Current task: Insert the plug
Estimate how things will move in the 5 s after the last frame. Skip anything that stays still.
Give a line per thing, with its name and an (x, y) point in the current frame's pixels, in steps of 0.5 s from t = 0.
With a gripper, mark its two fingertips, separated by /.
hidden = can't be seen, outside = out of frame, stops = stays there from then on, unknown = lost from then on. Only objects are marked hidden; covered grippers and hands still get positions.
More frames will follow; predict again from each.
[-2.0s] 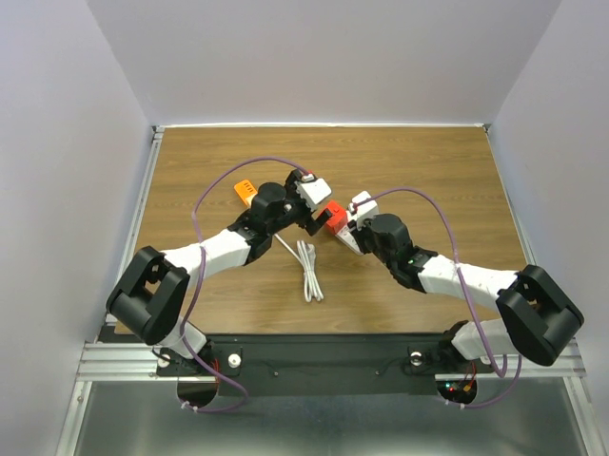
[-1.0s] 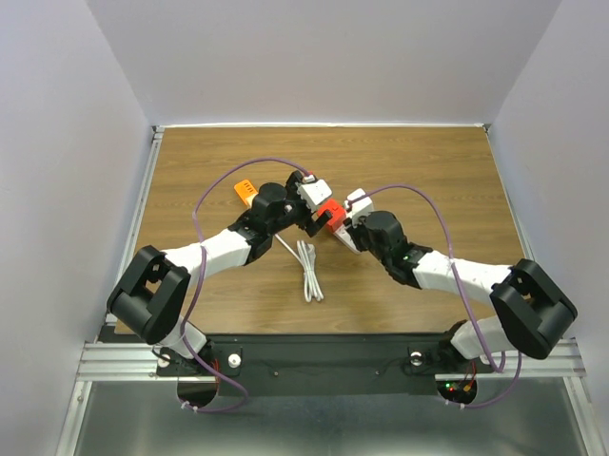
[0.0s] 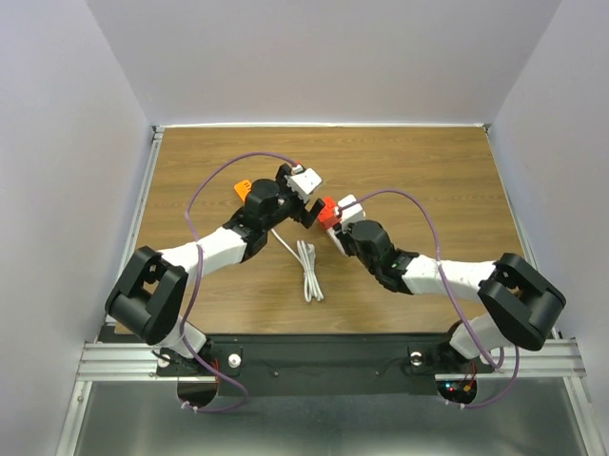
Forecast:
white triangular power strip: (345, 232) (339, 228) (335, 225) (335, 225) (335, 225) (336, 226) (337, 228) (338, 229) (340, 231) (343, 236) (350, 244)
robot's left gripper: (302, 182)/(323, 204) (288, 178)/(313, 197) (280, 175)/(307, 192) stops
robot's right gripper: (338, 233)/(344, 228) (329, 230)/(336, 226) (326, 229)/(333, 226) (326, 232)/(334, 229) (325, 233)/(332, 231) (324, 234)/(332, 233) (324, 237)/(333, 237) (324, 237)/(333, 238) (323, 239)/(333, 241) (324, 241)/(334, 243) (336, 245)/(346, 245)

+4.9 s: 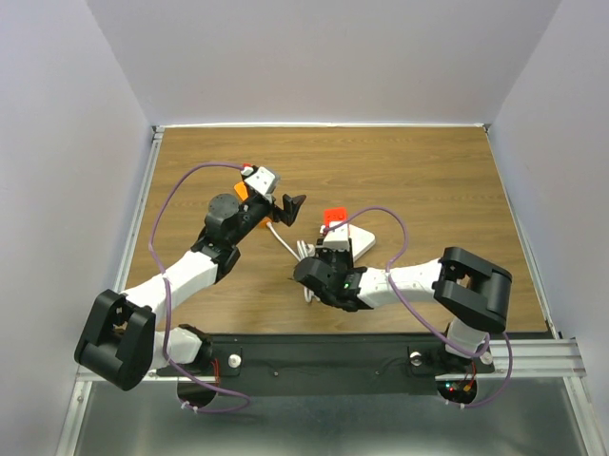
red cube adapter: (335, 220) (338, 221) (338, 221) (343, 223) (348, 223) (352, 221) stops
white triangular power strip: (349, 244) (351, 245) (351, 245) (356, 247) (361, 247) stops
robot's left gripper: (279, 176)/(305, 196) (278, 177)/(304, 196) (277, 178)/(303, 197) (277, 178)/(303, 196) (277, 179)/(303, 197) (277, 179)/(303, 197) (277, 179)/(303, 197) (277, 179)/(303, 196) (261, 176)/(291, 186) (235, 180)/(267, 182) (204, 193)/(235, 185)
robot's right gripper: (335, 245)/(345, 245) (334, 247)/(358, 246) (337, 246)/(354, 244) (349, 248)/(357, 247) (351, 250)/(360, 250) (353, 250)/(362, 251) (353, 250)/(362, 252) (353, 250)/(361, 252) (341, 250)/(368, 250) (349, 232)/(383, 233) (397, 200)/(428, 208)

